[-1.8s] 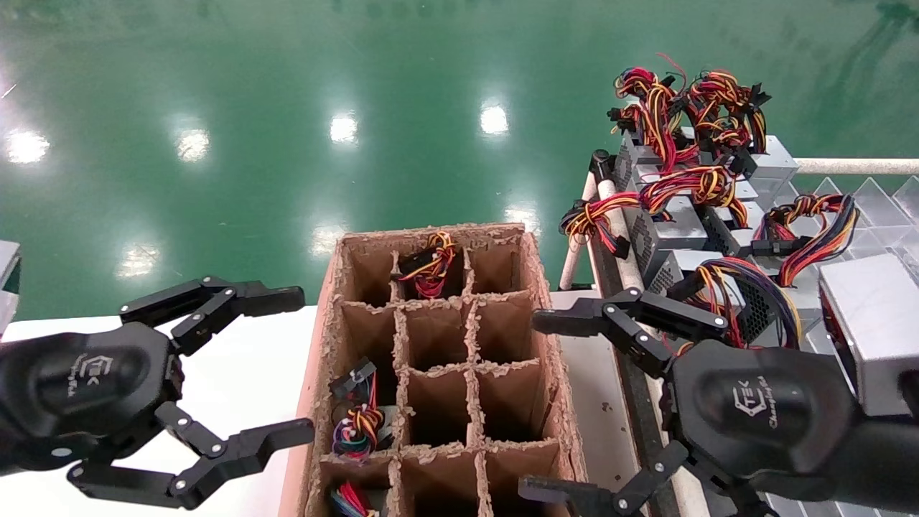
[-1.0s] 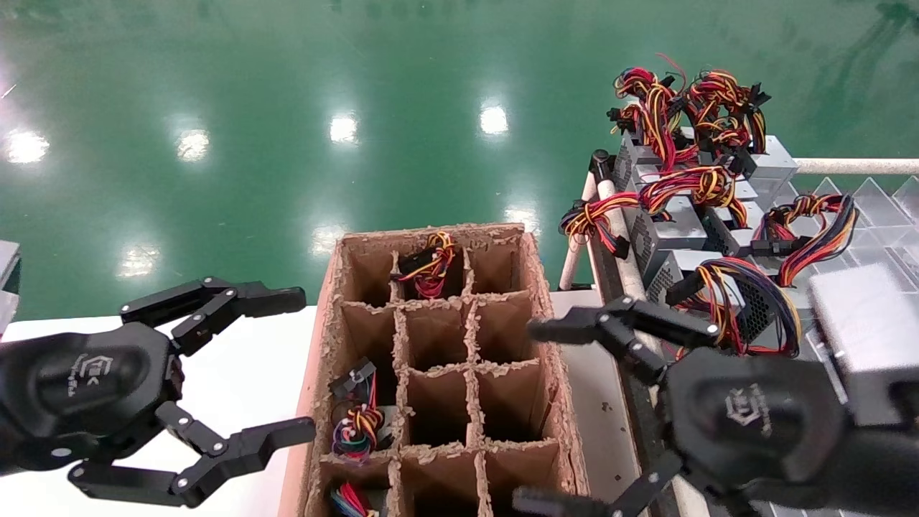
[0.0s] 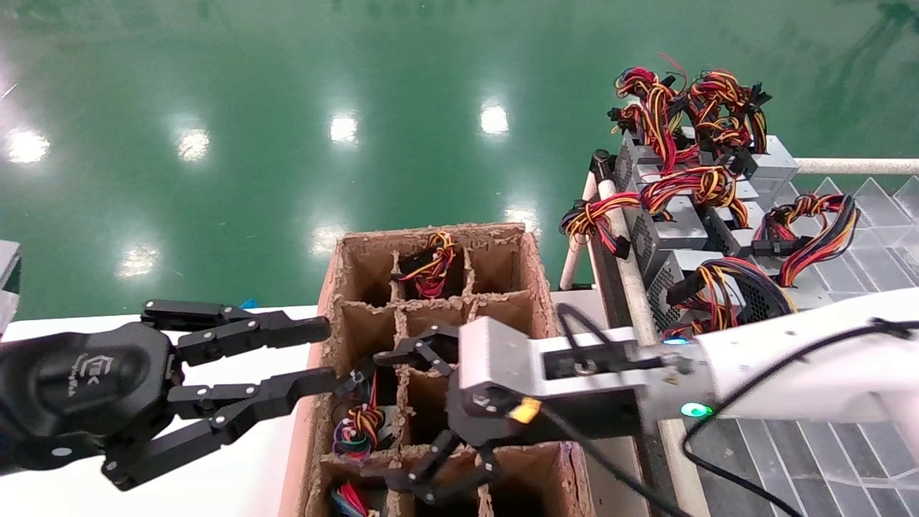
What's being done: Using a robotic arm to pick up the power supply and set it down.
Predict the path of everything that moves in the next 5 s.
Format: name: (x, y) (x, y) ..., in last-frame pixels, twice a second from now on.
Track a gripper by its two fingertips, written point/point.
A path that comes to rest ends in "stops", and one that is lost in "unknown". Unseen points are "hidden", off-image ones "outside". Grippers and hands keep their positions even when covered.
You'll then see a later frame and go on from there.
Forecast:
grey power supply with cables: (369, 422) (371, 421) (372, 419) (375, 416) (377, 414) (379, 374) (385, 229) (415, 78) (610, 51) (790, 56) (883, 132)
robot's left gripper: (329, 380)/(324, 323) (332, 357)/(330, 342) stops
robot's right gripper: (376, 467)/(385, 375) (360, 445)/(367, 363) (374, 423)/(378, 352) (381, 415)/(381, 368) (387, 402)/(385, 384) (363, 316)/(362, 303) (364, 134)/(362, 118) outside outside outside outside

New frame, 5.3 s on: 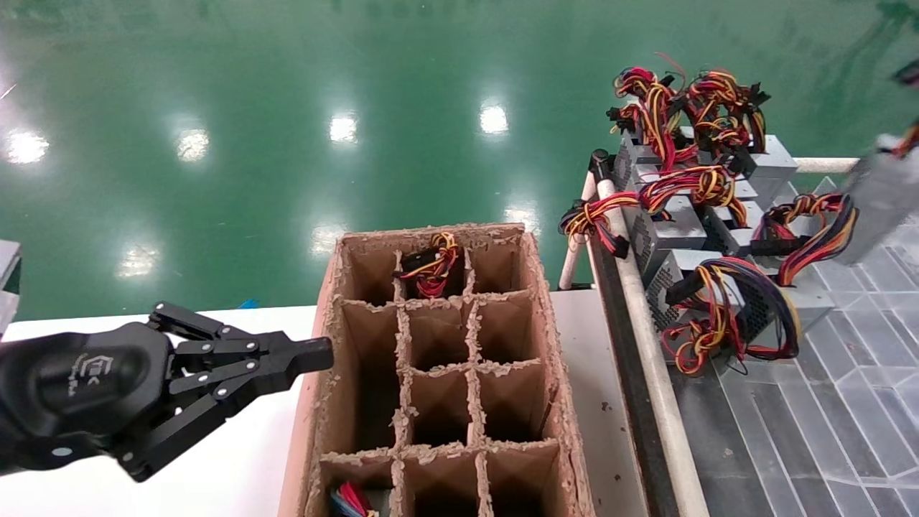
grey power supply with cables: (877, 195) (773, 189) stops
robot's left gripper: (332, 352)/(331, 346) (332, 352)/(331, 346) (332, 352)/(331, 346) (332, 352)/(331, 346) (332, 352)/(331, 346) (332, 352)/(331, 346) (332, 353)/(331, 346) (331, 364)/(329, 336) (325, 392)/(319, 314) (313, 417)/(306, 298) (309, 424)/(302, 295)
robot's right gripper: (913, 85)/(918, 74) (791, 114)/(793, 104) (810, 135)/(813, 126) (802, 136)/(805, 124) (774, 117)/(786, 81) (714, 151)/(735, 88) (639, 229)/(660, 158) (585, 304)/(604, 225) (552, 392)/(566, 292) (550, 480)/(554, 347) (550, 479)/(554, 347)

